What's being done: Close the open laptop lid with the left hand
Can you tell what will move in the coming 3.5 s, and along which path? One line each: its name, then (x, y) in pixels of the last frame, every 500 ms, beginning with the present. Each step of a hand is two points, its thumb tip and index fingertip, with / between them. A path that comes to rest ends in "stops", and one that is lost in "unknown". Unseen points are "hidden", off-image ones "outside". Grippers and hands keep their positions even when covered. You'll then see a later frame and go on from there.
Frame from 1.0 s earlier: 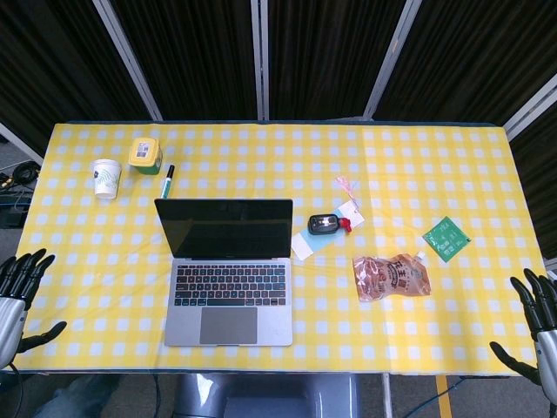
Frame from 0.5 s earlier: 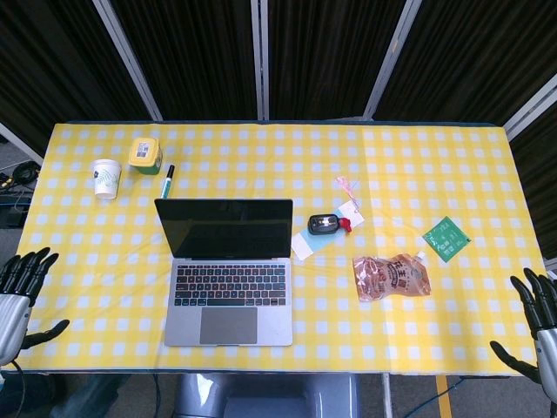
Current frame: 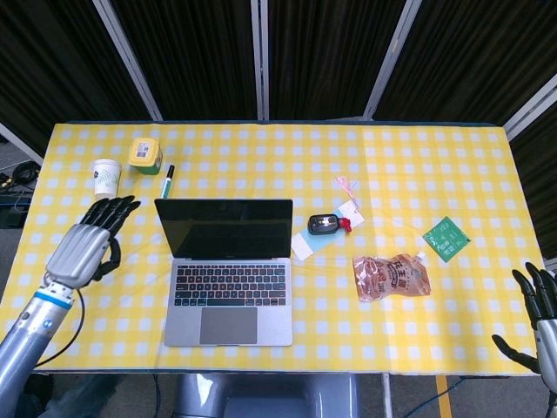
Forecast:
gray laptop: (228, 272) (228, 272) (228, 274) (228, 282) (229, 302) stops
left robot hand: (112, 239)/(140, 203) (178, 206)/(202, 182) (191, 213)/(211, 205) (188, 225)/(209, 219) (188, 264)/(209, 260) (193, 300)/(210, 307) (208, 314)/(222, 326) (213, 320)/(225, 333)
right robot hand: (493, 336)/(513, 271) (500, 328)/(524, 263) (506, 325)/(532, 259) stops

